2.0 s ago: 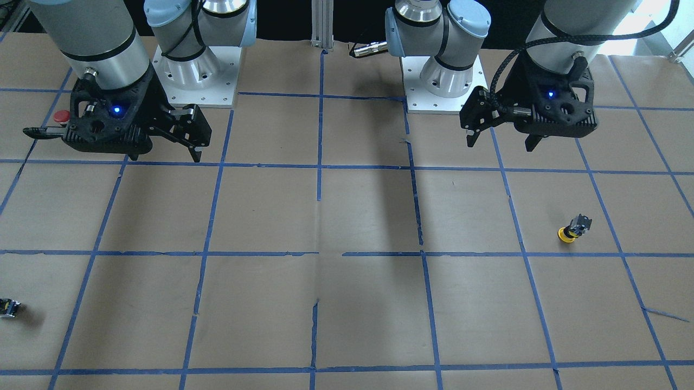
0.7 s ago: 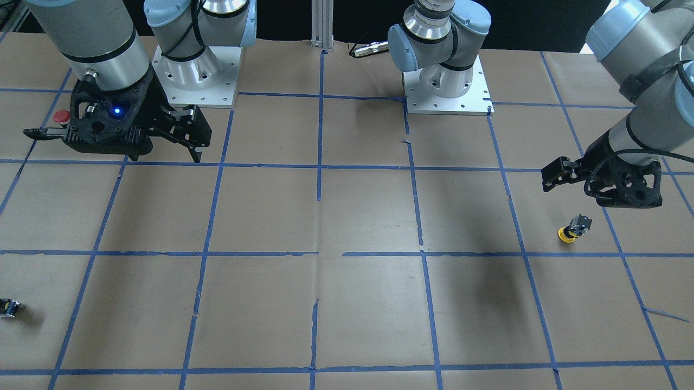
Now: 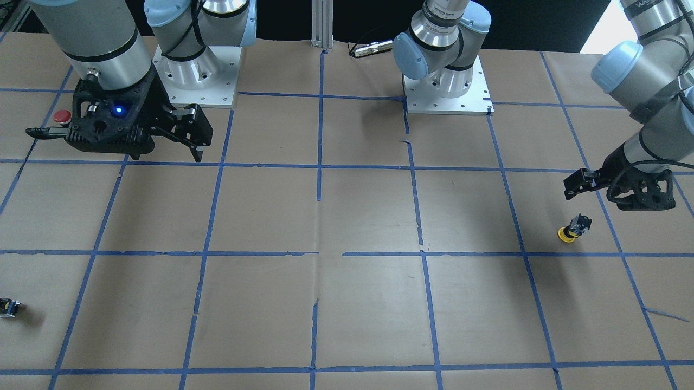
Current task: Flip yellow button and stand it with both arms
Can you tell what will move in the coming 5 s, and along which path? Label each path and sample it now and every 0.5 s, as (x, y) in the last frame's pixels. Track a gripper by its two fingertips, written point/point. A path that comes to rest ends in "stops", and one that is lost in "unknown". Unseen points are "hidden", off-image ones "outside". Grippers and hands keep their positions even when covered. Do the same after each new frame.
yellow push button: (575, 229) (575, 229) (575, 229) (575, 229) (575, 229) (574, 229) (564, 232) (525, 215) (475, 191) (426, 166) (379, 128)
robot's left gripper: (605, 196)/(566, 197) (610, 210)/(573, 203) (602, 219)/(567, 206) (599, 224)/(565, 208) (590, 235)/(557, 216) (584, 235)/(559, 219) (573, 234)/(561, 226) (547, 232)/(535, 222) (478, 210)/(471, 197) (428, 171)/(427, 153) (377, 128)/(379, 107)
robot's right gripper: (198, 157)/(142, 155) (197, 157)/(141, 155) (198, 157)/(142, 155) (198, 157)/(142, 156) (197, 160)/(141, 158) (198, 160)/(142, 158) (198, 160)/(142, 158) (198, 160)/(142, 158) (198, 160)/(142, 158) (178, 163)/(122, 162) (118, 150)/(82, 152)

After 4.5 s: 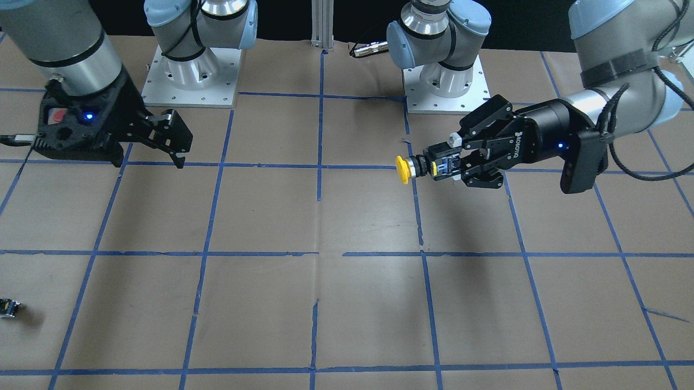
yellow push button: (427, 167) (380, 129) (336, 94) (327, 88) (319, 84) (319, 85) (319, 86) (318, 89) (310, 93) (289, 102) (229, 121)
robot's left gripper: (429, 172)/(428, 154) (378, 129)/(380, 108) (337, 103)/(340, 81) (325, 97)/(329, 75) (321, 95)/(324, 73) (320, 94)/(324, 72) (320, 97)/(324, 75) (320, 98)/(324, 75) (322, 105)/(328, 70) (331, 119)/(344, 56) (340, 143)/(350, 83)
robot's right gripper: (179, 163)/(124, 162) (119, 150)/(81, 152) (121, 107)/(116, 114) (204, 68)/(205, 90) (265, 50)/(259, 84) (295, 54)/(283, 91) (308, 59)/(294, 91) (311, 72)/(304, 89) (310, 74)/(303, 91) (293, 85)/(285, 100) (236, 106)/(221, 117)

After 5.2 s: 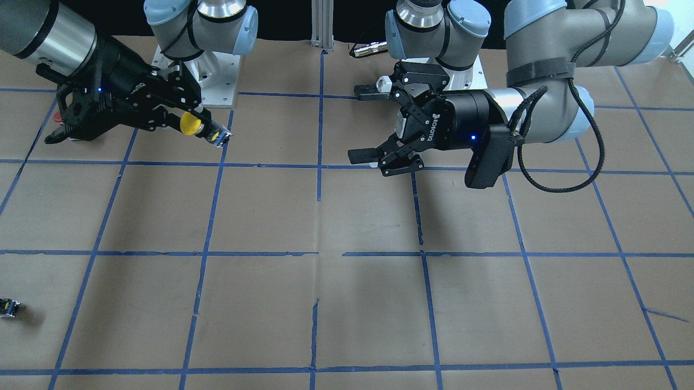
yellow push button: (205, 129) (124, 155) (50, 179) (41, 185) (33, 190) (28, 195) stops
robot's left gripper: (349, 155)/(356, 97) (392, 201)/(382, 166) (447, 257)/(417, 250) (512, 259)/(469, 263) (526, 255)/(477, 260) (536, 247)/(485, 251) (537, 240)/(486, 244) (539, 237)/(488, 240) (541, 232)/(489, 235) (540, 221)/(488, 223) (536, 213)/(484, 215)
robot's right gripper: (209, 120)/(191, 130) (121, 164)/(100, 175) (56, 170)/(36, 182) (39, 181)/(23, 194) (32, 185)/(18, 198) (32, 182)/(14, 197) (11, 167)/outside outside (46, 151)/outside (159, 157)/(99, 166) (209, 161)/(153, 157)

